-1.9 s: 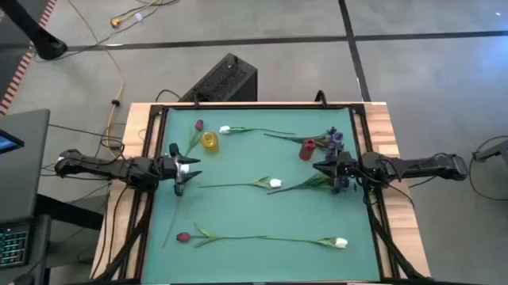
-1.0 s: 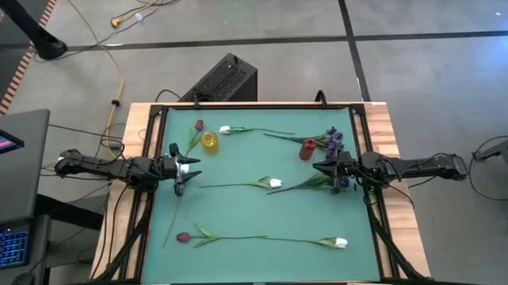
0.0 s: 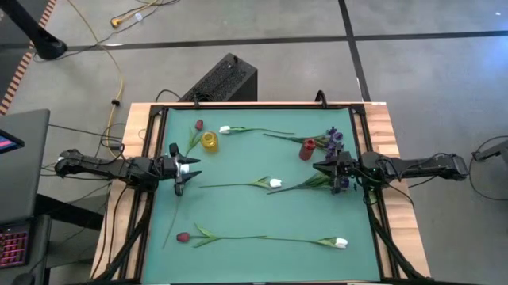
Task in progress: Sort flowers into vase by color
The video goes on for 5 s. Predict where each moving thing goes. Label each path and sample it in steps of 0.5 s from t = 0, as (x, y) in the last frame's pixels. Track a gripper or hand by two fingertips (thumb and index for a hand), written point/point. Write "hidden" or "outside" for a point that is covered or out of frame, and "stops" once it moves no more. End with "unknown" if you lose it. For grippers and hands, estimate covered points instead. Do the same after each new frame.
purple flower bunch: (319, 183) (319, 183) (319, 183) (319, 183) (319, 183) (319, 183) (319, 183) (319, 182) (322, 171) (326, 155) (333, 125)
robot's left gripper: (201, 162)/(202, 171) (201, 162)/(202, 171) (200, 159)/(201, 167) (198, 150)/(201, 158) (232, 151)/(235, 160) (286, 161)/(286, 171) (303, 179)/(303, 188) (293, 182)/(293, 191) (292, 187)/(292, 187) (301, 171)/(301, 171) (297, 134)/(297, 134)
robot's right gripper: (313, 167)/(313, 165) (313, 167)/(313, 165) (313, 161)/(314, 159) (316, 149)/(317, 147) (313, 153)/(313, 151) (311, 173)/(311, 164) (314, 185)/(312, 175) (315, 187)/(313, 177) (314, 185)/(312, 174) (323, 186)/(319, 174) (328, 193)/(323, 182)

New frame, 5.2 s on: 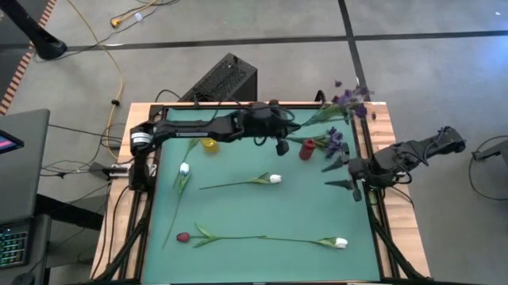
purple flower bunch: (336, 109) (324, 106) (328, 124) (327, 123) (327, 121) (328, 121) (329, 117) (330, 111) (331, 104) (329, 104) (325, 108)
robot's left gripper: (300, 127)/(300, 127) (293, 134)/(293, 134) (295, 144)/(295, 144) (295, 143)/(295, 143) (295, 139)/(295, 139) (295, 138)/(295, 138) (294, 134)/(295, 140) (274, 133)/(276, 145) (248, 139)/(250, 150) (239, 142)/(242, 153) (231, 144)/(234, 155)
robot's right gripper: (323, 182)/(321, 170) (315, 151)/(316, 141) (302, 148)/(301, 137) (297, 145)/(296, 134) (298, 141)/(297, 131) (297, 139)/(297, 130) (297, 135)/(297, 134) (305, 126)/(305, 125) (315, 116)/(316, 115) (316, 120)/(317, 119) (311, 121)/(312, 120)

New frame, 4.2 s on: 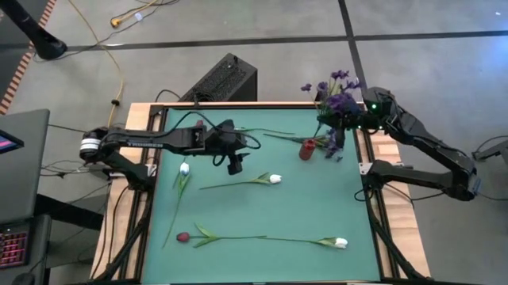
purple flower bunch: (332, 101) (327, 106) (323, 110) (318, 114) stops
robot's left gripper: (246, 143)/(248, 154) (234, 143)/(237, 153) (231, 146)/(234, 156) (231, 147)/(234, 157) (231, 147)/(234, 158) (231, 148)/(234, 159) (248, 148)/(250, 157) (278, 135)/(279, 145) (276, 130)/(276, 138) (268, 130)/(267, 137) (267, 130)/(266, 138)
robot's right gripper: (316, 119)/(317, 118) (315, 120)/(316, 119) (310, 124)/(310, 123) (308, 132)/(308, 131) (308, 138)/(310, 132) (319, 146)/(323, 136) (339, 162)/(344, 153) stops

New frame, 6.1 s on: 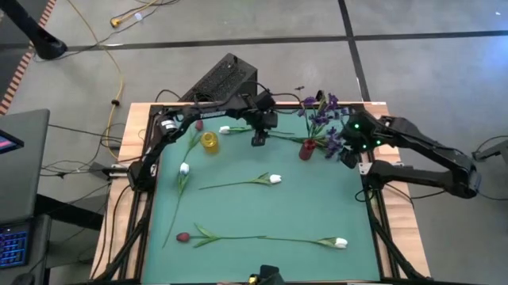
hand on the left: outside (242, 283)/(250, 274) (242, 282)/(251, 272) (242, 280)/(252, 272) (241, 282)/(250, 273) (238, 283)/(247, 274) (235, 282)/(244, 272) (231, 283)/(238, 277) outside outside outside
robot's left gripper: (270, 131)/(269, 138) (263, 132)/(261, 138) (265, 131)/(263, 137) (264, 130)/(262, 135) (263, 128)/(262, 133) (264, 117)/(263, 123) (263, 113)/(262, 119) (261, 103)/(261, 110) (258, 103)/(258, 110) (259, 108)/(259, 115) (258, 109)/(258, 116)
robot's right gripper: (338, 154)/(344, 145) (338, 154)/(344, 144) (338, 154)/(344, 144) (338, 154)/(344, 144) (336, 154)/(342, 145) (335, 155)/(341, 146) (336, 140)/(340, 130) (332, 77)/(343, 71) (322, 71)/(332, 69) (319, 103)/(328, 99) (315, 125)/(321, 118)

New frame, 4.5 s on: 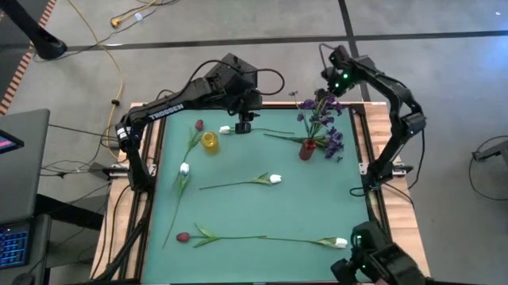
purple flower bunch: (317, 142) (317, 142) (317, 142) (317, 142) (319, 137) (322, 133) (324, 125) (329, 110) (341, 93) (352, 76) (341, 105)
robot's left gripper: (259, 108)/(259, 115) (258, 109)/(258, 116) (258, 109)/(258, 116) (258, 109)/(258, 116) (259, 109)/(258, 116) (259, 109)/(258, 115) (258, 108)/(258, 115) (259, 108)/(258, 115) (257, 104)/(257, 111) (253, 105)/(253, 112) (242, 110)/(243, 115)
robot's right gripper: (319, 103)/(328, 99) (315, 125)/(321, 118) (318, 133)/(322, 124) (317, 139)/(321, 130) (318, 136)/(320, 131) (322, 127)/(322, 127) (324, 117)/(324, 117) (334, 96)/(334, 96) (354, 55)/(354, 55) (362, 59)/(362, 59) (350, 97)/(350, 97)

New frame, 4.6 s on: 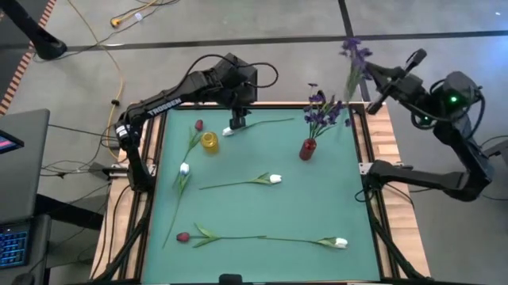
purple flower bunch: (354, 73) (338, 113) (322, 153) (298, 170) (271, 172) (255, 171) (249, 166) (254, 164) (268, 161) stops
robot's left gripper: (249, 106)/(249, 112) (242, 109)/(243, 115) (247, 124)/(246, 129) (243, 179)/(241, 183) (248, 200)/(246, 204) (264, 200)/(261, 209) (265, 191)/(263, 200) (264, 181)/(264, 192) (265, 184)/(265, 189) (265, 193)/(265, 193) (265, 185)/(265, 185)
robot's right gripper: (361, 65)/(361, 65) (350, 106)/(350, 106) (343, 154)/(343, 154) (314, 181)/(314, 181) (287, 176)/(287, 176) (265, 168)/(265, 168) (264, 165)/(264, 165) (264, 166)/(264, 166) (264, 169)/(265, 167) (269, 178)/(270, 166) (284, 183)/(285, 164)

